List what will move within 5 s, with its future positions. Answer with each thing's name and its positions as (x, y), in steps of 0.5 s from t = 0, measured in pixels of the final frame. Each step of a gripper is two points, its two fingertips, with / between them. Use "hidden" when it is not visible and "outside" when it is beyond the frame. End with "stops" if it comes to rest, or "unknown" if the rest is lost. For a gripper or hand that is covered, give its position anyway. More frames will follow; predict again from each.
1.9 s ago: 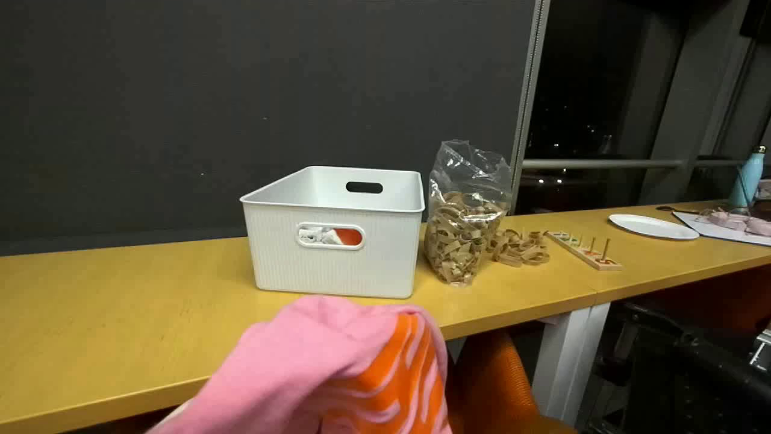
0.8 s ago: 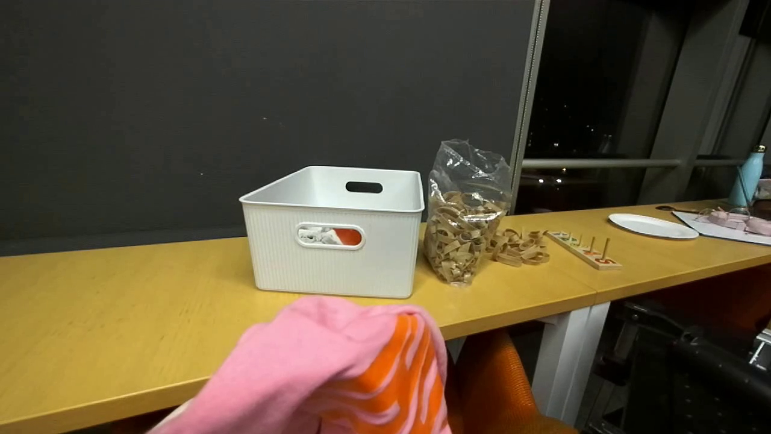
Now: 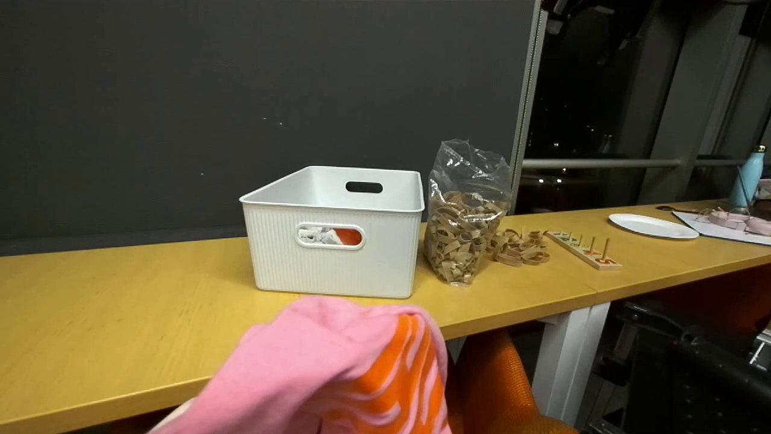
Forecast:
gripper: (601, 66)/(553, 56) (600, 68)/(552, 55) (568, 90)/(518, 80) (533, 136)/(489, 131) (548, 173)/(504, 171) (525, 211)/(486, 205) (503, 231)/(468, 225) (508, 227)/(473, 222) (535, 248)/(497, 245) (527, 255)/(499, 249) (520, 252)/(514, 250)

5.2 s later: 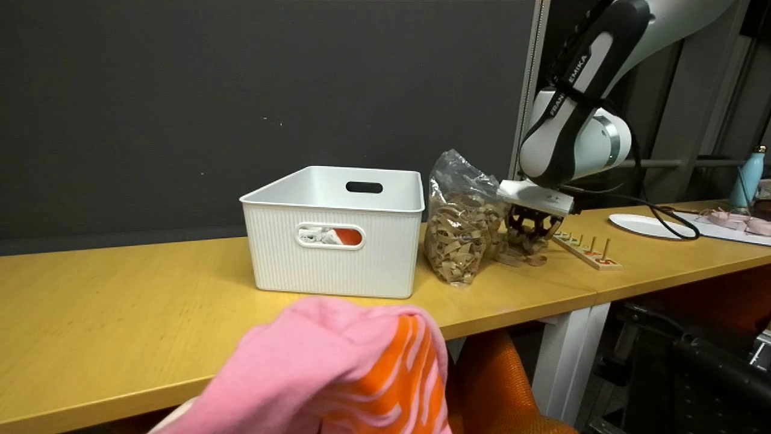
bunch of tan rubber bands: (526, 241) (532, 205) (524, 173) (508, 146) (492, 128) (482, 144) (471, 156) (471, 193) (471, 203) stops
tan rubber band: (516, 239) (524, 201) (514, 169) (496, 141) (479, 123) (470, 139) (452, 145) (435, 167) (422, 258) (423, 265) (423, 265)
gripper: (527, 243)/(522, 242) (536, 208)/(532, 206) (521, 177)/(516, 175) (514, 145)/(509, 143) (486, 131)/(481, 129) (481, 147)/(476, 145) (477, 154)/(461, 147) (493, 163)/(457, 147) (525, 169)/(486, 151) (570, 168)/(531, 150) (544, 191)/(508, 173)

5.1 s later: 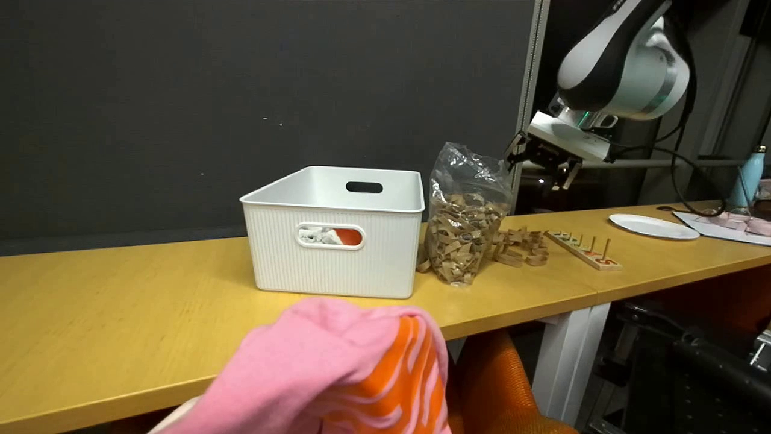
bunch of tan rubber bands: (524, 240) (524, 240) (524, 240) (524, 240) (525, 240) (527, 236) (534, 210) (532, 162) (516, 138) (493, 153) (490, 166)
gripper: (542, 194)/(507, 177) (545, 221)/(511, 207) (539, 237)/(504, 225) (538, 246)/(503, 235) (534, 248)/(513, 242) (524, 242)/(522, 242) (531, 214)/(528, 213) (531, 161)/(529, 160) (507, 130)/(505, 129) (488, 151)/(485, 150) (485, 171)/(482, 171)

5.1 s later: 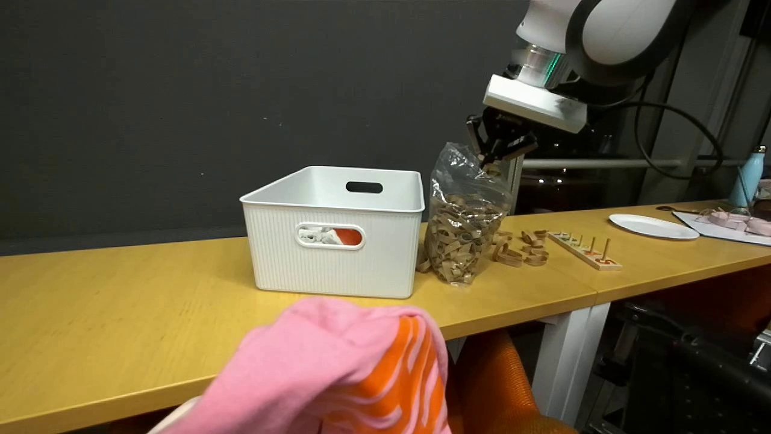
bunch of tan rubber bands: (489, 170) (478, 162) (469, 177) (465, 194) stops
gripper: (483, 172)/(480, 171) (471, 161)/(469, 160) (476, 157)/(456, 151) (492, 153)/(450, 137) (559, 174)/(515, 160) (599, 189)/(554, 174) (569, 213)/(527, 198) (564, 235)/(524, 223) (545, 251)/(506, 240) (540, 262)/(501, 252) (528, 263)/(506, 257)

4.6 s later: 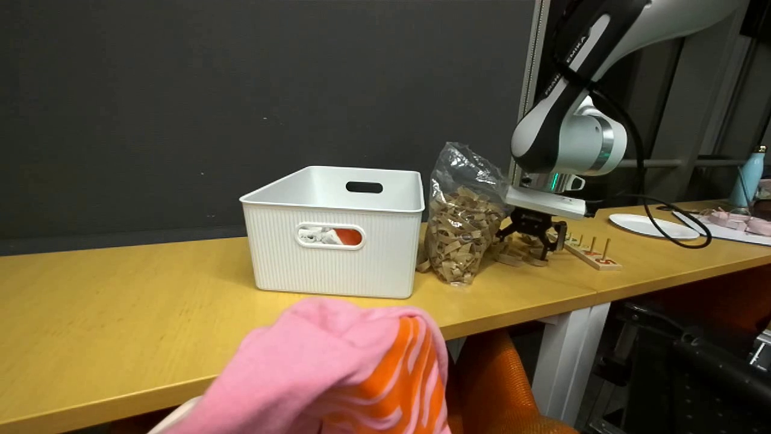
bunch of tan rubber bands: (513, 254) (513, 253) (511, 251) (516, 240) (523, 206) (528, 171) (513, 146) (493, 153) (486, 173) (483, 188) (481, 194)
gripper: (539, 264)/(501, 253) (524, 262)/(506, 257) (513, 256)/(512, 256) (514, 247)/(512, 246) (516, 217)/(515, 217) (524, 172)/(523, 171) (511, 146)/(509, 146) (486, 152)/(485, 152) (497, 167)/(478, 160) (529, 159)/(488, 143) (566, 159)/(523, 142)

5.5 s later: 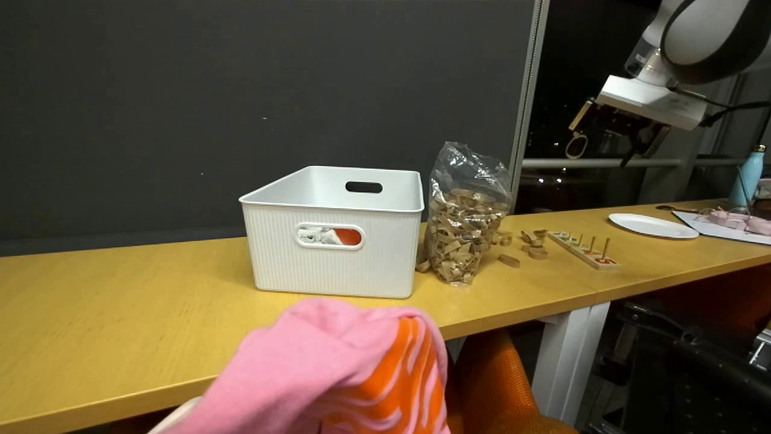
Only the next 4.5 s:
gripper: (621, 164)/(577, 148) (602, 157)/(559, 141) (577, 188)/(538, 172) (560, 217)/(525, 204) (540, 230)/(507, 217) (535, 242)/(503, 230) (542, 243)/(510, 232) (539, 245)/(523, 239) (527, 237)/(525, 236) (522, 232)/(520, 231)

